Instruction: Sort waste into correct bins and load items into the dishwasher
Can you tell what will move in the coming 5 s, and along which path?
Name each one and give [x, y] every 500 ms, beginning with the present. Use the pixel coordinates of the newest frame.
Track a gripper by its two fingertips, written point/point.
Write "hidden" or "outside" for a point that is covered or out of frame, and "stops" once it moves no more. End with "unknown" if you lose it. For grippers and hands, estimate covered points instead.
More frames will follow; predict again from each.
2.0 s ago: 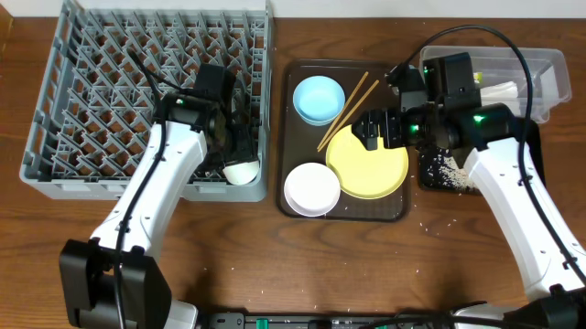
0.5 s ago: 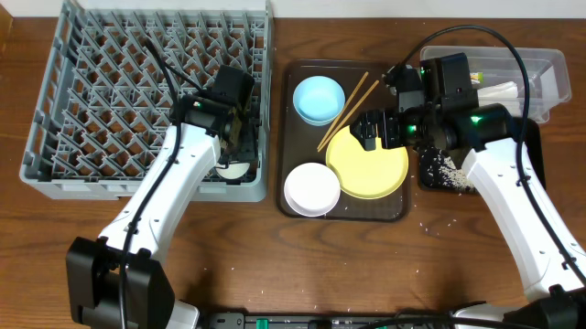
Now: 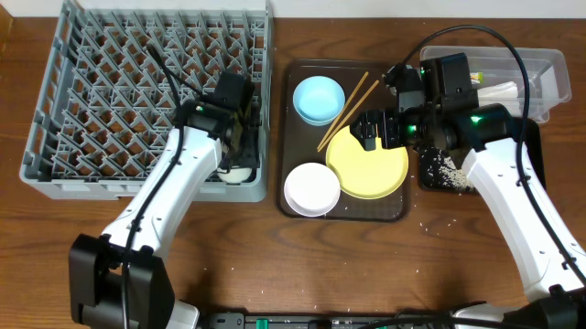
robot's left gripper: [215, 159]/[246, 157] [214, 165]/[251, 162] [226, 134]/[265, 128] [257, 119]/[300, 114] [254, 152]/[296, 149] [264, 164]/[305, 163] [273, 177]/[312, 177] [277, 167]/[314, 168] [277, 166]/[313, 168] [279, 162]/[311, 171] [284, 155]/[313, 167]
robot's right gripper: [352, 128]/[392, 123] [352, 128]/[392, 122] [354, 124]/[395, 118] [400, 97]/[445, 100] [374, 136]/[413, 135] [349, 161]/[388, 159] [357, 150]/[400, 150] stops

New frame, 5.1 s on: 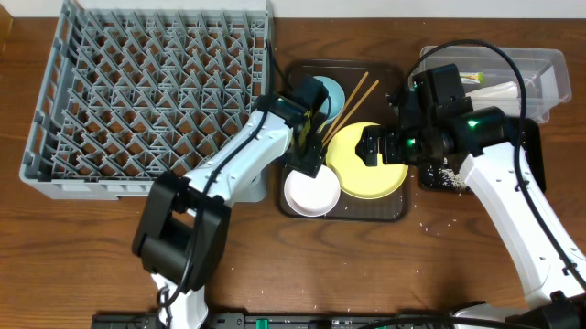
pale pink bowl: [312, 189] [312, 189] [314, 189] [307, 170] [282, 124] [247, 93] [216, 88] [215, 91] [219, 93] [223, 95] [219, 95]
yellow plate: [367, 161] [367, 161] [368, 159] [368, 154] [367, 151] stops
robot's left gripper: [284, 156]/[312, 168] [288, 165]/[312, 174] [288, 178]/[302, 183] [291, 185]/[293, 185] [275, 132]/[277, 132] [198, 76]/[200, 76] [205, 85]/[206, 85] [216, 88]/[216, 88] [210, 87]/[210, 88] [212, 89]/[213, 90] [210, 92]/[211, 93]

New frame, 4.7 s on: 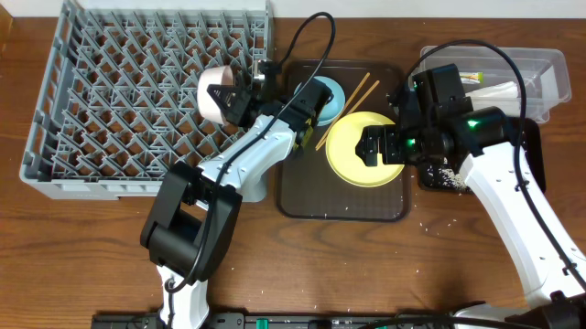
pale pink bowl: [217, 94] [220, 96] [213, 101] [231, 120] [240, 128] hidden hidden hidden [242, 128] stops
robot's left gripper: [209, 88]/[209, 88] [209, 95]/[210, 95] [206, 97]/[207, 97] [242, 111]/[252, 118] [254, 106]/[277, 110] [290, 80]/[313, 74] [291, 88]/[312, 81] [298, 108]/[313, 101] [289, 101]/[307, 93] [284, 116]/[299, 108] [290, 116]/[300, 110]

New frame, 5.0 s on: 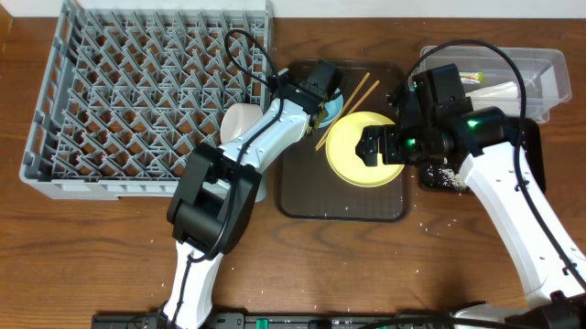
light blue bowl: [318, 102] [319, 103] [320, 105] [324, 107] [311, 84] [227, 42] [204, 41] [213, 49] [221, 54] [237, 65] [241, 79]
robot's left gripper: [290, 116]/[300, 110] [296, 116]/[305, 110] [298, 115]/[304, 112] [301, 115]/[302, 114] [280, 79]/[282, 79] [196, 36]/[198, 36] [182, 33]/[183, 33] [195, 44]/[196, 44] [208, 52]/[209, 52] [225, 53]/[237, 62] [238, 55]/[258, 66]

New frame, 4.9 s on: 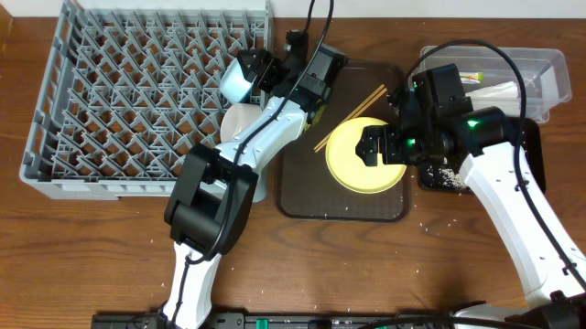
robot's left gripper: [237, 54]/[255, 65] [237, 53]/[268, 58] [276, 113]/[295, 110] [303, 140]/[322, 137] [308, 158]/[325, 154] [316, 173]/[333, 167] [326, 173]/[347, 166] [333, 167]/[335, 167] [324, 142]/[326, 142] [315, 158]/[340, 154] [324, 178]/[351, 170]
robot's right gripper: [358, 150]/[401, 150] [358, 150]/[401, 150] [358, 150]/[400, 150] [356, 144]/[399, 144] [445, 116]/[486, 137] stops

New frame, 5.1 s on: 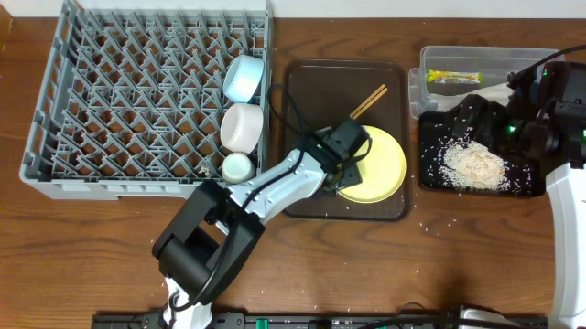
yellow plate: [366, 164] [369, 163] [374, 163] [360, 130] [312, 90] [217, 52] [170, 59] [180, 68] [190, 73] stops
robot's left gripper: [324, 183]/[350, 174] [333, 181]/[350, 174] [337, 180]/[338, 179] [338, 156]/[340, 155] [263, 97]/[264, 96] [167, 55]/[169, 55] [127, 62]/[129, 61] [139, 67]/[143, 66] [151, 57]/[184, 54] [192, 53]/[234, 51] [290, 84]/[335, 91]

